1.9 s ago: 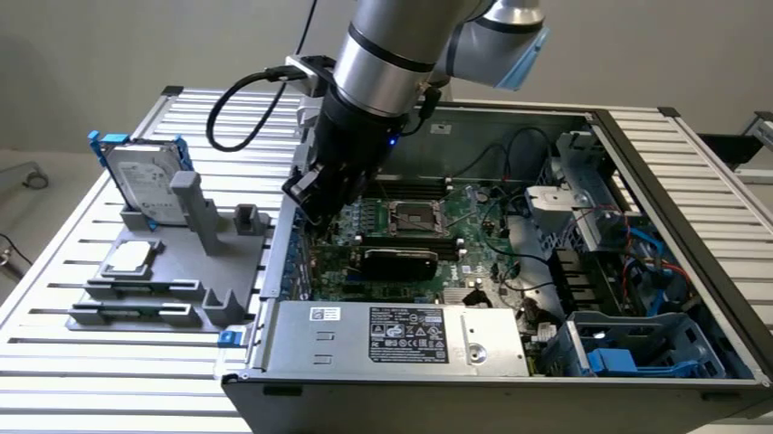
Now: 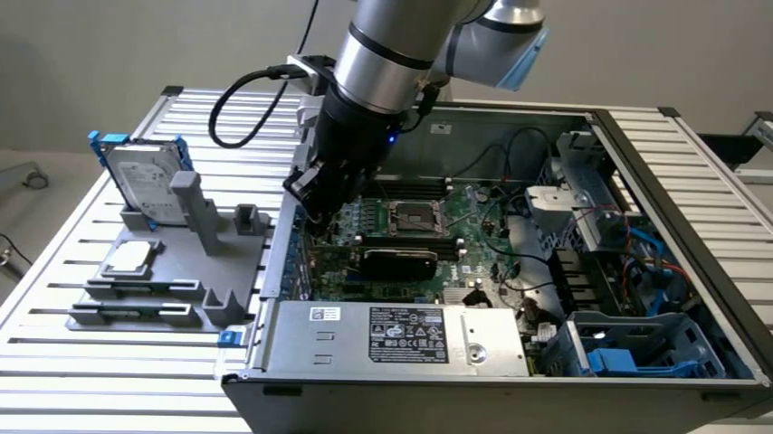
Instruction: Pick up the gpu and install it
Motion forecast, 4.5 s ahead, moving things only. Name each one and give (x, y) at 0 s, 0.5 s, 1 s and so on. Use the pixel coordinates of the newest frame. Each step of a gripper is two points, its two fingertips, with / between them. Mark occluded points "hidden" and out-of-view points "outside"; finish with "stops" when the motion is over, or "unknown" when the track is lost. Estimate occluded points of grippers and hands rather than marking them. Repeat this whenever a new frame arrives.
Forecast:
gripper: (314, 230)/(314, 231) (314, 231)/(314, 231) (318, 228)/(318, 228) (322, 228)/(321, 228) (324, 231)/(324, 231) (327, 233)/(327, 233) (333, 232)/(332, 232) (339, 231)/(338, 231) (344, 230)/(344, 230) (347, 229)/(347, 229)

